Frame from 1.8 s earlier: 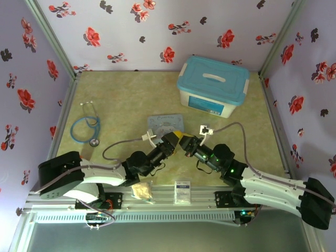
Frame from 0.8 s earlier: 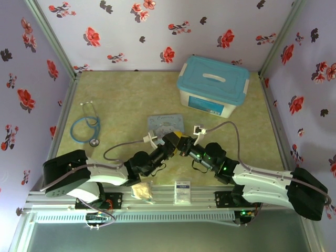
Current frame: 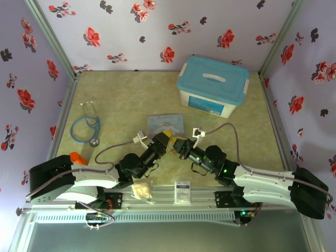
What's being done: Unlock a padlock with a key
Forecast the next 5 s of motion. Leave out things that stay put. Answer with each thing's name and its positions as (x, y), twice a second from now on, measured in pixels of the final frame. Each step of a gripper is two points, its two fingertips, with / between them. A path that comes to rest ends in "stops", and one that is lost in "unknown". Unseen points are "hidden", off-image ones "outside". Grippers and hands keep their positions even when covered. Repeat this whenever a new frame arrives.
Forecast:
small silver key: (170, 139) (170, 139) (170, 139) (171, 140) (171, 140) (172, 140) (173, 141) (174, 141) (177, 140) (181, 139) (178, 143)
robot's left gripper: (170, 136)/(170, 132) (169, 136)/(169, 133) (167, 136)/(167, 136) (166, 129)/(166, 129) (170, 140)/(170, 140) (170, 137)/(170, 137) (173, 137)/(173, 137) (174, 137)/(174, 137) (168, 132)/(172, 131) (177, 138)/(179, 133) (178, 139)/(179, 136)
robot's right gripper: (173, 138)/(173, 138) (174, 139)/(174, 139) (175, 140)/(175, 140) (183, 137)/(190, 134) (177, 143)/(180, 139) (174, 147)/(176, 143) (173, 146)/(174, 144) (174, 145)/(174, 144) (180, 144)/(180, 144) (181, 146)/(181, 146) (176, 147)/(176, 147)

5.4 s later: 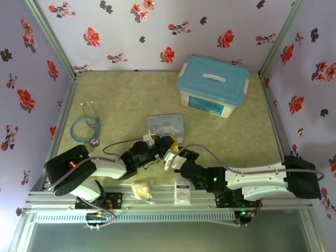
small silver key: (177, 145) (177, 144) (172, 142) (167, 140) (166, 138) (165, 137) (166, 137) (168, 138) (174, 140) (186, 143) (191, 146)
robot's left gripper: (177, 139)/(177, 138) (177, 138)/(177, 138) (170, 129)/(170, 129) (166, 128)/(166, 128) (167, 127)/(167, 127) (168, 126)/(168, 126) (167, 126)/(167, 126) (168, 126)/(168, 126) (163, 130)/(167, 129) (171, 145)/(179, 144) (168, 151)/(178, 150)
robot's right gripper: (176, 147)/(176, 147) (175, 152)/(183, 142) (177, 138)/(186, 134) (169, 142)/(171, 139) (167, 141)/(168, 138) (165, 141)/(165, 139) (167, 140)/(168, 139) (169, 140)/(169, 140) (176, 142)/(176, 142) (190, 147)/(190, 147) (193, 148)/(193, 148)

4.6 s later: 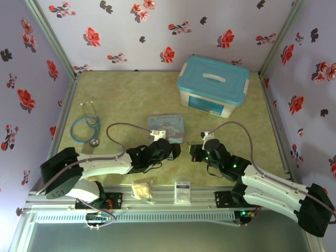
small silver key: (188, 144) (191, 146) (191, 150) (187, 153) (180, 153) (176, 154) (174, 153) (174, 151) (175, 151) (176, 152) (176, 154)
robot's left gripper: (171, 146)/(179, 145) (168, 151)/(178, 150) (170, 149)/(177, 149) (173, 149)/(175, 148) (172, 147)/(174, 147) (171, 146)/(173, 145) (171, 144)/(173, 143) (172, 142)/(173, 141) (173, 143)/(174, 142) stops
robot's right gripper: (191, 147)/(191, 147) (193, 148)/(193, 148) (193, 150)/(193, 150) (190, 154)/(190, 154) (182, 156)/(182, 156) (178, 156)/(178, 156) (175, 155)/(175, 155) (176, 152)/(176, 152) (177, 152)/(177, 152) (178, 153)/(178, 153) (179, 153)/(179, 153)

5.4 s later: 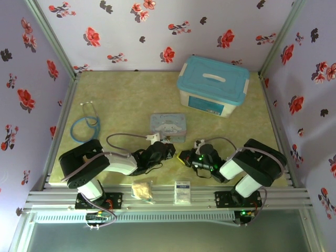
small silver key: (176, 155) (177, 156) (177, 154) (180, 151) (183, 145) (176, 136) hidden (166, 139) stops
robot's left gripper: (173, 147)/(175, 146) (173, 148)/(175, 147) (174, 148)/(175, 148) (173, 148)/(174, 147) (170, 147)/(174, 144) (168, 140)/(170, 131) (171, 139)/(170, 129) (165, 137)/(164, 130) (164, 136)/(164, 132) (163, 137)/(162, 132) (162, 136)/(161, 135)
robot's right gripper: (178, 156)/(178, 156) (179, 156)/(179, 156) (178, 152)/(178, 152) (180, 149)/(180, 149) (187, 146)/(187, 146) (179, 134)/(179, 134) (165, 137)/(165, 137) (163, 139)/(163, 139) (165, 139)/(165, 139) (167, 141)/(167, 141) (167, 142)/(167, 142)

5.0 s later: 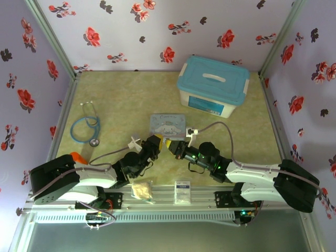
small silver key: (165, 140) (167, 139) (168, 138) (169, 137) (169, 137) (169, 138) (169, 138) (170, 138) (171, 138) (179, 142) (186, 145)
robot's left gripper: (162, 136)/(161, 135) (161, 135)/(161, 135) (163, 125)/(163, 125) (171, 130)/(172, 130) (173, 127)/(173, 127) (174, 127)/(174, 127) (174, 126)/(174, 126) (174, 125)/(174, 125) (160, 125)/(168, 124) (160, 143)/(172, 142) (167, 148)/(178, 147)
robot's right gripper: (167, 142)/(167, 142) (167, 143)/(168, 143) (171, 138)/(178, 135) (167, 140)/(169, 137) (171, 137)/(171, 136) (172, 136)/(172, 136) (171, 137)/(171, 136) (170, 136)/(170, 136) (175, 139)/(175, 139) (189, 145)/(189, 145) (193, 148)/(193, 148)

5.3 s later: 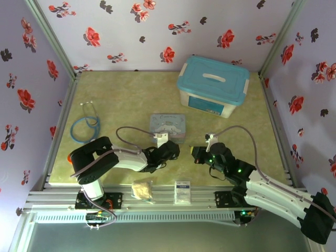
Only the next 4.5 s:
small silver key: (191, 147) (187, 154) (183, 154) (178, 152) (176, 149) (175, 148) stops
robot's left gripper: (171, 147)/(178, 146) (175, 148)/(177, 147) (174, 146)/(175, 145) (174, 141)/(175, 140) stops
robot's right gripper: (193, 149)/(193, 149) (189, 155)/(189, 155) (185, 155)/(185, 155) (178, 153)/(178, 153) (177, 150)/(177, 150) (177, 150)/(177, 150) (177, 151)/(177, 151) (177, 151)/(177, 151) (180, 148)/(180, 148) (178, 147)/(178, 147)

